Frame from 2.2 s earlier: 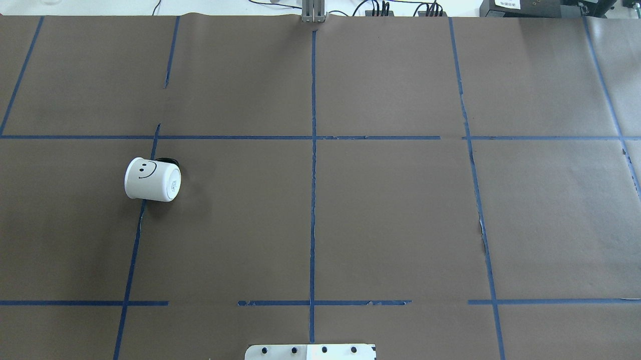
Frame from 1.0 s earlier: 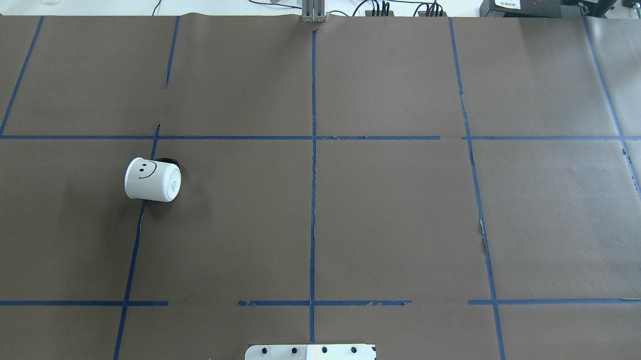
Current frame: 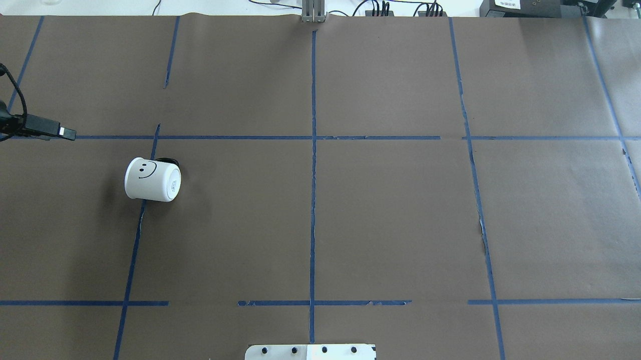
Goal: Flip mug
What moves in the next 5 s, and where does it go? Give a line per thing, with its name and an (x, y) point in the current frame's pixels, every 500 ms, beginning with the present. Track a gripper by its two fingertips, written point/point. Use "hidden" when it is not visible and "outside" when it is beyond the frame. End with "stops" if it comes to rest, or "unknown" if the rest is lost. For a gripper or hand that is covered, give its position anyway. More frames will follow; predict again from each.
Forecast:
white smiley mug: (153, 179) (153, 179) (153, 179) (153, 179) (153, 179) (153, 179) (153, 180) (158, 183) (172, 180) (199, 156) (227, 139)
robot's left gripper: (47, 135)/(71, 136) (65, 150)/(85, 143) (85, 156)/(100, 143) (112, 160)/(125, 146) (129, 162)/(142, 148) (136, 166)/(149, 154) (142, 171)/(152, 161) (151, 173)/(154, 170) (171, 170)/(173, 169) (205, 140)/(207, 138) (230, 119)/(232, 118)

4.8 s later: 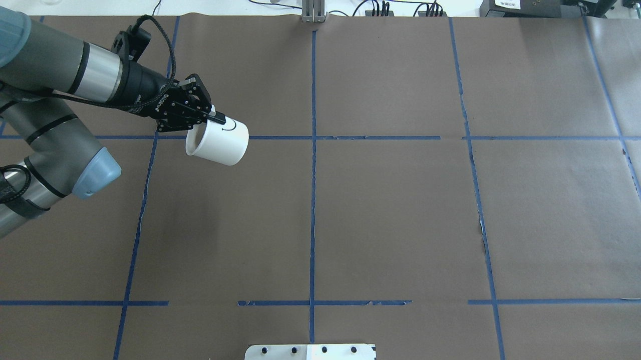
white smiley mug: (217, 140) (246, 137) (270, 145) (292, 153) (304, 161) (306, 170) (313, 183) stops
robot's left gripper: (221, 123)/(223, 121) (254, 120)/(256, 118) (288, 133)/(291, 132) (316, 145)/(319, 145) (320, 159)/(323, 159) (322, 170)/(325, 170) (324, 183)/(333, 184) (314, 178)/(349, 180) (288, 142)/(331, 145) (219, 101)/(263, 110) (115, 70)/(155, 88)

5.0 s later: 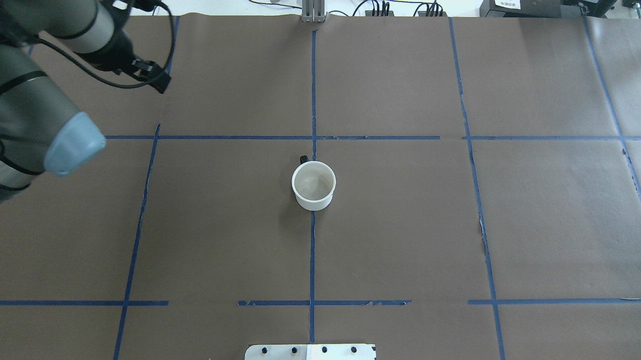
robot's left gripper: (123, 71)/(163, 89) (29, 65)/(67, 85) outside outside outside outside outside outside outside outside outside

